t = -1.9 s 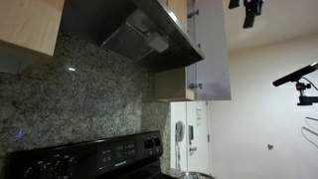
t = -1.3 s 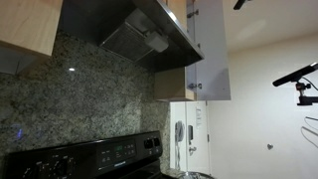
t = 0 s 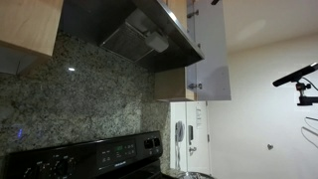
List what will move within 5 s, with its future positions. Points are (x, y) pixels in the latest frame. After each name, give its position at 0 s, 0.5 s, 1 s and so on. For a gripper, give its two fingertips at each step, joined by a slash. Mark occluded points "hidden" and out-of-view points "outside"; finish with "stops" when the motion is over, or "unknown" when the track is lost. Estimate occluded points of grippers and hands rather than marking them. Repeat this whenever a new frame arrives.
gripper: (212, 3)/outside (207, 7)/outside (198, 11)/outside (199, 19)/(187, 6) (192, 17)/(187, 12) (190, 16)/(188, 14) (190, 17)/(190, 17) (194, 17)/(194, 17) (191, 12)/(191, 12) (190, 13)/(189, 13) (181, 17)/(181, 17)

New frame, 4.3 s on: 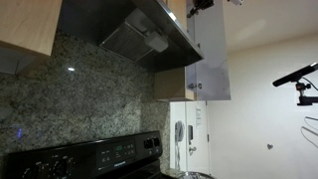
gripper: (191, 13)/(191, 13) (186, 14)/(185, 14) (180, 20)/(180, 20) (181, 23)/(181, 23) (180, 27)/(180, 26) (176, 33)/(175, 33) (189, 33)/(189, 33) (190, 31)/(190, 31) (180, 28)/(180, 28) (180, 29)/(180, 29) (182, 33)/(182, 33)

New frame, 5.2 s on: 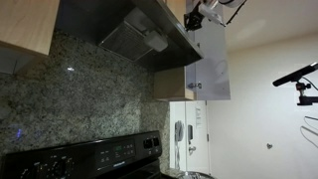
gripper: (183, 34)/(183, 34) (183, 34)/(183, 34) (183, 34)/(183, 34) (183, 34)/(183, 34) (182, 33)/(182, 33) (181, 33)/(180, 33) (177, 31)/(177, 31) (177, 32)/(176, 32) (176, 34)/(176, 34) stops

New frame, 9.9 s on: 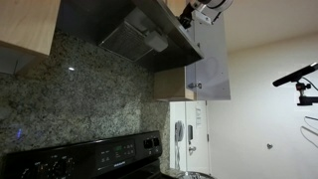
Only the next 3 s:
gripper: (174, 34)/(174, 34) (174, 34)/(174, 34) (174, 34)/(174, 34) (179, 33)/(179, 33) (184, 37)/(183, 37) (216, 37)/(216, 37) (237, 40)/(237, 40)

